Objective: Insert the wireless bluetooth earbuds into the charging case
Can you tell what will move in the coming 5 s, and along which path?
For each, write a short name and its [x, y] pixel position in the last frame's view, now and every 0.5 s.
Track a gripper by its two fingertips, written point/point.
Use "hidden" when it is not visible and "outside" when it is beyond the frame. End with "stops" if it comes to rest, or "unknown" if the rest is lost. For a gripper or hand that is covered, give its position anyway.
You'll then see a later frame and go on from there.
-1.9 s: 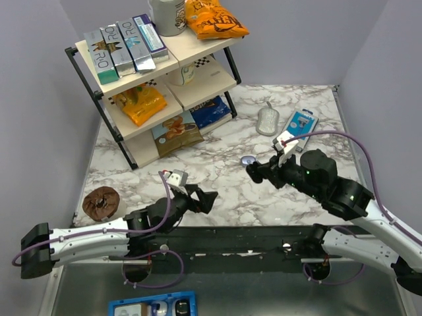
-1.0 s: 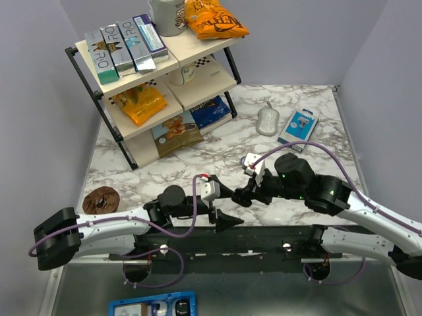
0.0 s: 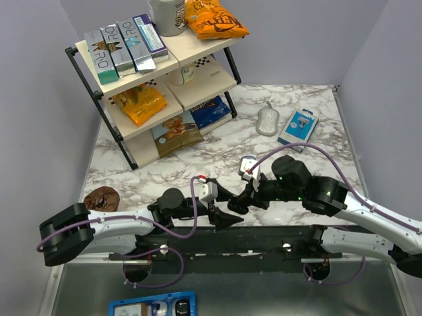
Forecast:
black charging case: [237, 205] [237, 205] [237, 205] [237, 206] [237, 206] [236, 206] [233, 205] [199, 184] [195, 183] [192, 182] [190, 182]
robot's left gripper: [241, 199]/[244, 219] [242, 204]/[244, 219] [243, 205]/[244, 216] [242, 205]/[243, 217] [242, 205]/[243, 216] [242, 208]/[243, 215] [238, 208]/[239, 214] [205, 186]/[208, 191] [199, 186]/[204, 189] [194, 184]/[199, 187] [193, 184]/[198, 187]
robot's right gripper: [239, 199]/[239, 198] [238, 199]/[238, 198] [238, 199]/[238, 198] [238, 200]/[238, 199] [238, 200]/[238, 199] [238, 201]/[238, 200] [237, 208]/[243, 189] [233, 195]/[242, 188] [214, 204]/[222, 197] [207, 208]/[213, 201] [201, 204]/[206, 198]

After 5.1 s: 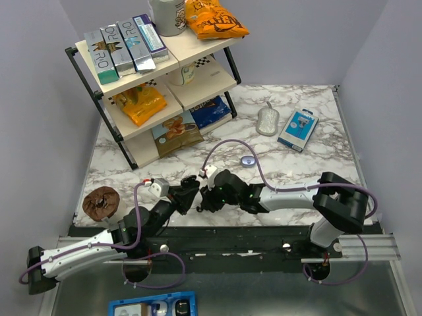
robot's right gripper: [201, 204]/[206, 198] [202, 206]/[207, 200] [203, 208]/[207, 203] [204, 206]/[205, 205] [213, 205]/[214, 204] [210, 205]/[215, 200] [203, 210]/[208, 206] [204, 214]/[211, 209] [205, 215]/[211, 211] [208, 211]/[210, 209] [217, 206]/[218, 205]

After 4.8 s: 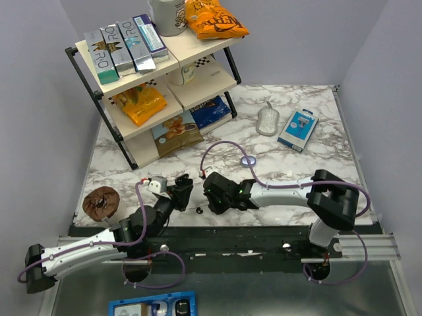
robot's right gripper: [213, 208]/[214, 207] [228, 193]/[229, 192] [233, 186]/[235, 184] [227, 177]/[235, 172] [228, 186]/[235, 184] [227, 187]/[234, 185] [228, 185]/[235, 183] [230, 184]/[236, 183] [234, 185]/[239, 184] [237, 185]/[239, 185] [244, 187]/[244, 187]

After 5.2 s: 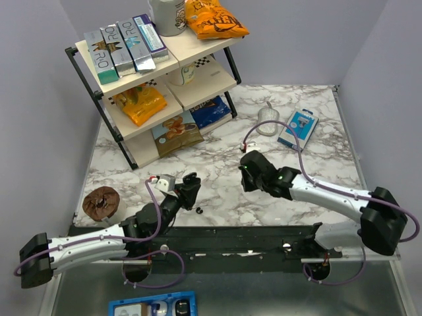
black charging case: [191, 178] [194, 176] [211, 182] [225, 188] [229, 196] [228, 206] [229, 209] [229, 210] stops
black earbud: hidden hidden [234, 191] [238, 206] [235, 209] hidden hidden hidden hidden hidden hidden
robot's left gripper: [195, 182]/[200, 184] [199, 179]/[204, 182] [217, 190]/[221, 195] [229, 191]/[230, 197] [232, 200]/[232, 206] [233, 210]/[231, 217] [233, 212]/[231, 219] stops
robot's right gripper: [243, 182]/[243, 182] [233, 179]/[233, 179] [235, 196]/[235, 196] [242, 209]/[242, 209] [236, 208]/[236, 208] [233, 208]/[233, 208] [230, 211]/[230, 211] stops

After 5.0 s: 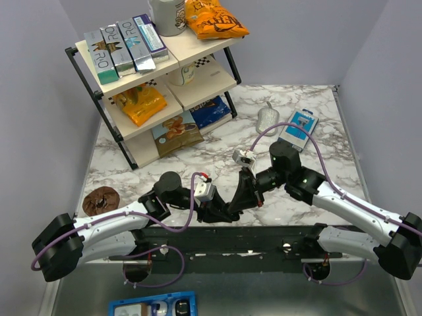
black charging case: [231, 211] [231, 211] [232, 210] [234, 205] [235, 198] [235, 196] [235, 196] [235, 195] [235, 195] [235, 194] [235, 191]
robot's left gripper: [235, 214]/[233, 221] [235, 213]/[233, 220] [235, 212]/[234, 219] [235, 212]/[234, 219] [238, 201]/[238, 208] [239, 200]/[239, 206] [238, 198]/[239, 204] [238, 197]/[239, 203] [238, 197]/[239, 203] [238, 196]/[239, 202] [238, 192]/[239, 198]
robot's right gripper: [228, 209]/[228, 209] [228, 208]/[228, 207] [229, 206]/[228, 204] [232, 192]/[232, 191] [235, 189]/[236, 187] [234, 191]/[236, 187] [232, 195]/[233, 191] [233, 196]/[234, 192] [233, 193]/[233, 193] [233, 193]/[233, 193] [232, 190]/[232, 190]

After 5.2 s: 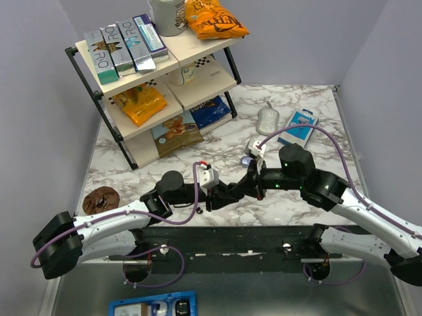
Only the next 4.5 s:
robot's right gripper: [233, 189]/[233, 189] [234, 188]/[234, 188] [233, 188]/[233, 188] [233, 189]/[233, 189] [232, 194]/[234, 187] [238, 183]/[238, 183] [233, 185]/[233, 185] [233, 184]/[233, 184] [232, 183]/[232, 183] [231, 180]/[231, 180]

